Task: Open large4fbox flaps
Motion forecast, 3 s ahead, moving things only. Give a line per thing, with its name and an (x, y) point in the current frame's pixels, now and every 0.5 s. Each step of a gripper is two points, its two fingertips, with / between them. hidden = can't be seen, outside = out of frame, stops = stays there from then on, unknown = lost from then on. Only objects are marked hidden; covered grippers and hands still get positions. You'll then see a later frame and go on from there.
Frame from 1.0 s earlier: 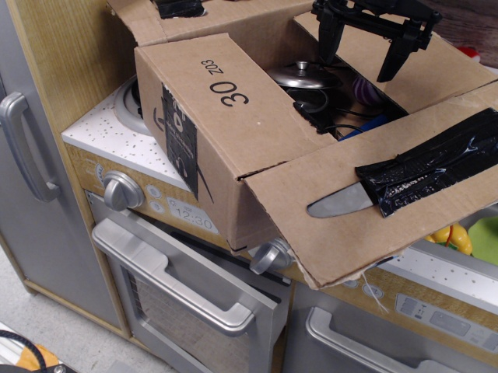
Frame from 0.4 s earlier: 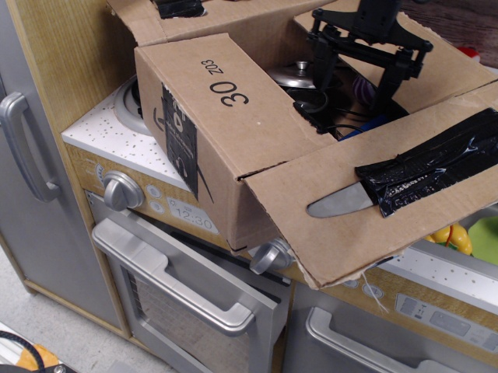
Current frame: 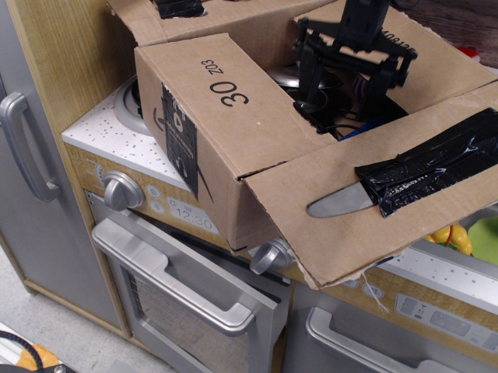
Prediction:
cardboard box flap marked 30: (233, 101) (234, 95) (235, 89) (228, 69) (202, 53) (142, 87) (124, 127)
black robot gripper: (305, 101)/(363, 120) (300, 100)/(357, 122) (295, 99)/(350, 124) (270, 67)/(322, 94) (216, 64)/(267, 96) (153, 89)/(209, 122) (128, 128)/(187, 150)

